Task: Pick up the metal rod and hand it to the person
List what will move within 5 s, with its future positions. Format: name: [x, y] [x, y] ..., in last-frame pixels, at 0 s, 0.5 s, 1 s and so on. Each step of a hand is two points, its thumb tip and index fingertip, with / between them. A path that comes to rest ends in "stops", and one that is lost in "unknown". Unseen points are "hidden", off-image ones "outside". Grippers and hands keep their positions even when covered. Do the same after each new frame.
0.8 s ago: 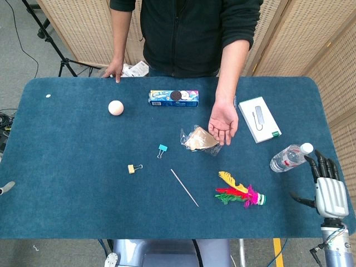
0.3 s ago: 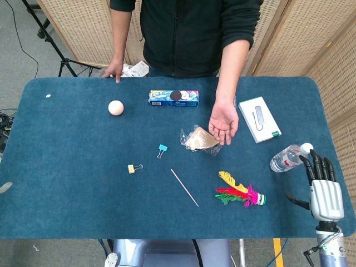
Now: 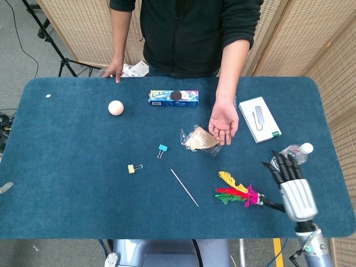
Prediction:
thin metal rod: [185, 188] [185, 188] [185, 188] [185, 188] [185, 188] [185, 188] [186, 185] [189, 180] stops
right robot hand: [260, 197]/[263, 162] [222, 194]/[219, 165] [200, 194]/[195, 169] [191, 196]/[187, 172] [189, 199]/[186, 176] [193, 201]/[189, 178] [199, 196]/[195, 174] [202, 189]/[198, 167] [195, 186]/[193, 166] [191, 183]/[190, 170] [188, 184]/[188, 174]

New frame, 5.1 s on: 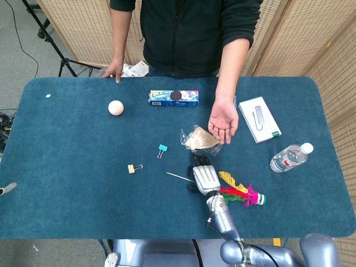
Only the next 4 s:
thin metal rod: [189, 180] [189, 180] [189, 181] [190, 179] [199, 170] [209, 152] [219, 129] [216, 127] [214, 129]
right robot hand: [188, 184]/[188, 175] [187, 183]/[188, 177] [188, 182]/[189, 179] [190, 180]/[191, 177] [201, 173]/[202, 169] [211, 155]/[212, 150] [219, 133]/[219, 122] [225, 135]/[227, 108] [244, 154]/[248, 120]

